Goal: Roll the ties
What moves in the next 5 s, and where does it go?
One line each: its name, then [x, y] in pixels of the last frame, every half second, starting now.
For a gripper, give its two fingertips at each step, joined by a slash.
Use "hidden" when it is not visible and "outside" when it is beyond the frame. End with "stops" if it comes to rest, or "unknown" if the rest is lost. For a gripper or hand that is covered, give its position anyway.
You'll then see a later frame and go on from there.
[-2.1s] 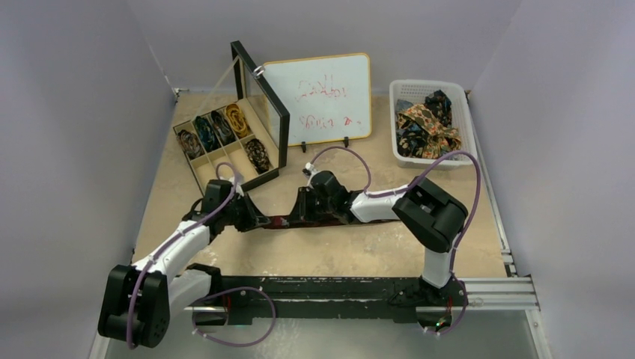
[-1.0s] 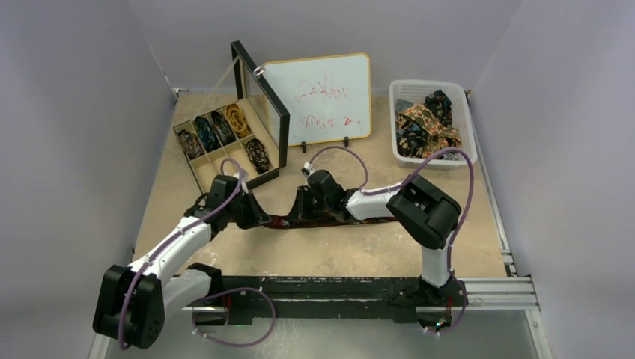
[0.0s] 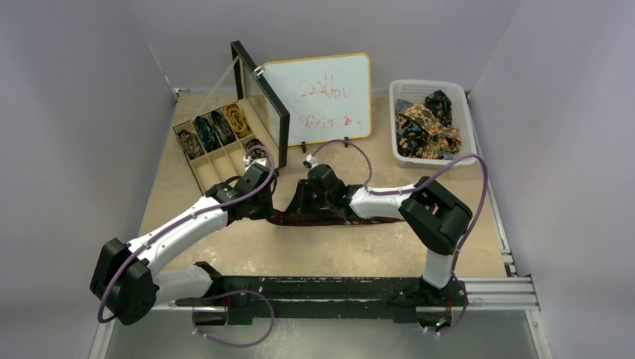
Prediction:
robot's left gripper: [270, 213]/[272, 213] [274, 211]/[277, 211] [277, 213]/[279, 214] [288, 215]/[291, 216] [302, 215]/[317, 218] [267, 202]/[286, 197] [251, 220]/[267, 209] [257, 215]/[271, 205] [259, 224]/[272, 213] [260, 229]/[273, 218] [263, 224]/[275, 214]
robot's right gripper: [286, 212]/[287, 212] [280, 214]/[280, 214] [298, 205]/[300, 206] [327, 193]/[329, 195] [332, 194]/[337, 197] [303, 206]/[317, 189] [287, 229]/[292, 204] [288, 226]/[290, 210] [287, 229]/[287, 217] [292, 229]/[297, 203] [295, 225]/[313, 222]

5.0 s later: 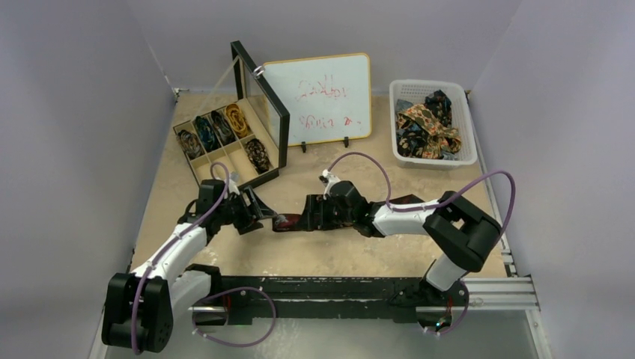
robot's left gripper: [263, 223]/[276, 214] [266, 223]/[276, 215] [269, 223]/[278, 217] [274, 224]/[282, 219] [276, 224]/[283, 219] [278, 220]/[279, 219] [278, 215]/[281, 214] [273, 213]/[276, 212] [275, 211]/[279, 211] [286, 209]/[290, 209] [300, 208]/[304, 208]
robot's right gripper: [296, 226]/[313, 224] [296, 221]/[302, 221] [301, 219]/[304, 220] [299, 220]/[302, 220] [298, 220]/[300, 221] [297, 220]/[299, 220] [296, 212]/[298, 212] [290, 211]/[290, 211] [299, 205]/[300, 205] [324, 197]/[326, 198] [336, 200]/[340, 201]

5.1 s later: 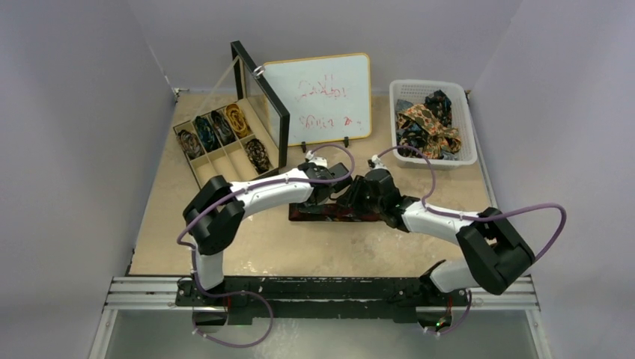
robot's left gripper: [302, 208]/[307, 209] [317, 209]/[333, 212] [284, 199]/[301, 197] [265, 216]/[279, 209] [270, 219]/[283, 212] [270, 219]/[283, 212] [273, 220]/[285, 213] [284, 221]/[294, 215] [289, 221]/[296, 216] stops
robot's right gripper: [338, 200]/[343, 202] [341, 196]/[351, 201] [325, 190]/[342, 180] [306, 212]/[313, 189] [306, 224]/[309, 205] [301, 232]/[303, 213] [312, 182]/[330, 172] [327, 207]/[335, 209] [319, 216]/[324, 217] stops

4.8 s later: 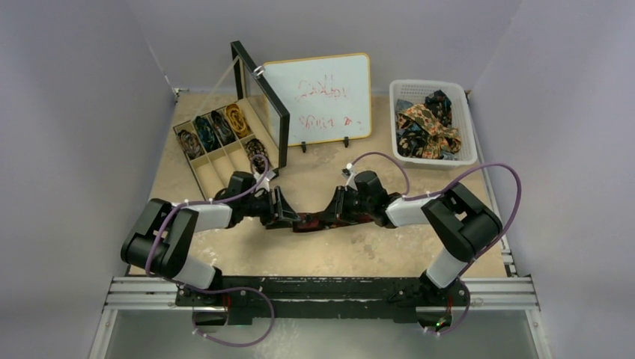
robot's left gripper: [292, 223]/[300, 218] [295, 220]/[303, 215] [297, 222]/[305, 217] [295, 204]/[310, 206] [276, 193]/[295, 192] [257, 208]/[275, 198] [253, 212]/[272, 201] [254, 216]/[273, 204] [260, 218]/[278, 207] [271, 221]/[286, 212] [280, 218]/[292, 211]
robot's right gripper: [319, 218]/[321, 218] [318, 217]/[320, 218] [317, 217]/[319, 218] [314, 215]/[322, 216] [309, 200]/[322, 189] [295, 224]/[299, 199] [296, 234]/[296, 210] [294, 231]/[293, 219] [294, 227]/[298, 201] [320, 215]/[335, 214] [314, 215]/[323, 217]

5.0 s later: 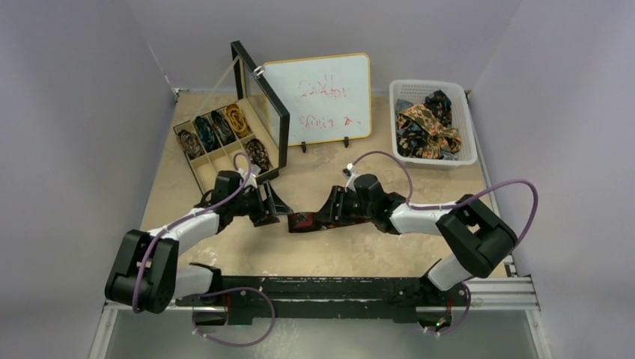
dark red patterned tie: [353, 214] [353, 214] [353, 214] [353, 215] [352, 216] [351, 216] [343, 211] [335, 207] [327, 208] stops
robot's left gripper: [280, 218]/[292, 211] [282, 220]/[293, 214] [284, 222]/[294, 216] [291, 226]/[301, 218] [295, 223]/[303, 216] [294, 218]/[299, 215] [278, 207]/[283, 205] [269, 201]/[275, 200] [266, 204]/[273, 203] [267, 204]/[274, 204] [273, 203]/[279, 204]
robot's right gripper: [315, 216]/[324, 218] [314, 215]/[318, 216] [314, 214]/[317, 215] [313, 215]/[316, 216] [312, 216]/[316, 217] [311, 214]/[316, 215] [309, 208]/[314, 209] [309, 208]/[314, 209] [290, 205]/[293, 206] [278, 208]/[280, 209] [298, 194]/[302, 195]

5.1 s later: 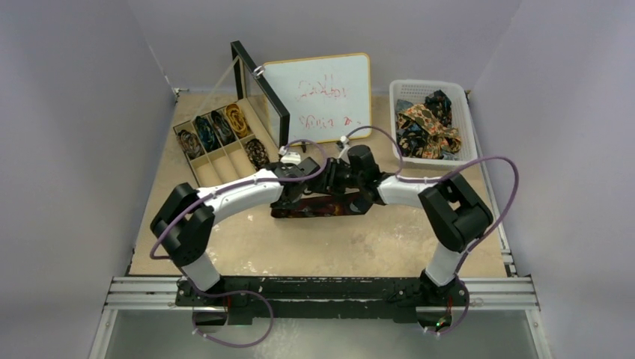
dark red patterned tie: [326, 205] [329, 205] [332, 204] [333, 204] [333, 204] [333, 204] [329, 215] [322, 230] stops
robot's left gripper: [276, 203]/[283, 203] [294, 201]/[310, 204] [308, 202]/[329, 204] [286, 194]/[309, 190] [261, 208]/[282, 200] [261, 208]/[281, 201] [260, 213]/[280, 205] [259, 226]/[278, 217] [262, 224]/[281, 215] [266, 227]/[283, 219] [269, 225]/[284, 218]
robot's right gripper: [308, 189]/[313, 190] [330, 204]/[337, 207] [339, 193]/[353, 197] [324, 191]/[339, 178] [307, 215]/[314, 193] [307, 214]/[312, 191] [303, 226]/[304, 212] [298, 243]/[299, 220] [307, 213]/[325, 199] [305, 228]/[313, 230] [302, 222]/[310, 224]

